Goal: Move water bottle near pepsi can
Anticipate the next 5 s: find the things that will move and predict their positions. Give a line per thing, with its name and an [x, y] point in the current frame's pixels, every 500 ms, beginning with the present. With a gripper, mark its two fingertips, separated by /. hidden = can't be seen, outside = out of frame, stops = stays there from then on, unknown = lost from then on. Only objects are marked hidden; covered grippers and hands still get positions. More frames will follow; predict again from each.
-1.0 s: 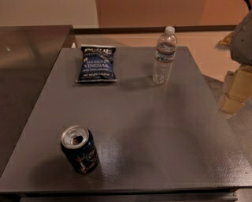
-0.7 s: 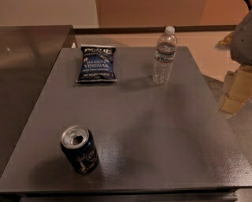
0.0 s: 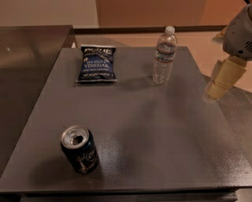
clear plastic water bottle: [164, 57] [164, 57] [164, 57] [164, 57] [164, 57] [164, 57] [164, 56] [163, 57] [161, 60] [156, 72] [142, 85]
robot gripper: [208, 100]/[213, 40] [195, 87]/[210, 35] [181, 76]/[202, 31] [170, 69]/[193, 31] [162, 64]/[184, 32] [158, 60]/[167, 41] [156, 56]/[161, 46] [155, 56]/[159, 46] [154, 60]/[157, 48] [149, 73]/[150, 58] [137, 89]/[135, 70]

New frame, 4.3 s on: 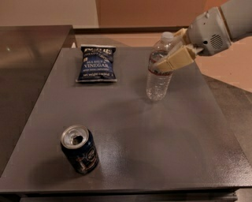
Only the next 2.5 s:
clear plastic water bottle: [160, 67] [147, 81] [133, 94] [121, 106] [113, 115] [108, 121]
robot gripper: [154, 68]/[155, 54] [141, 84]/[140, 66] [129, 99]/[124, 78] [118, 113]/[111, 89] [110, 122]/[102, 97] [105, 128]/[96, 103]

